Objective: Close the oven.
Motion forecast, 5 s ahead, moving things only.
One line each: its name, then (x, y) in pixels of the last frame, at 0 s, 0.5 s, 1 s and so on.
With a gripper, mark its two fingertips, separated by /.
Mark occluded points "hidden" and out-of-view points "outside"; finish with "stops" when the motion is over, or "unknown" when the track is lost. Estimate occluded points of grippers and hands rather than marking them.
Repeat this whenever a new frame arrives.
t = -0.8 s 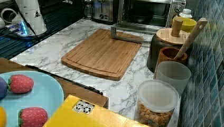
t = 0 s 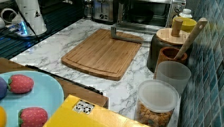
toaster oven door: (140, 32) (140, 32) (140, 32) (140, 32) (140, 32) (140, 32) (140, 32) (140, 32) (140, 32) (140, 31) (141, 27)
robot gripper: (122, 4)/(127, 4) (123, 11)/(130, 12) (124, 17)/(131, 18) (124, 21)/(129, 22) (122, 33)/(126, 34) (122, 43)/(126, 44) (128, 42)/(132, 44) (134, 42)/(137, 43) (135, 42)/(139, 43) (135, 40)/(139, 41) (136, 32)/(139, 33)

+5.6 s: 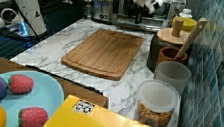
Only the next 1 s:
toaster oven door: (141, 23) (143, 18) (144, 13)

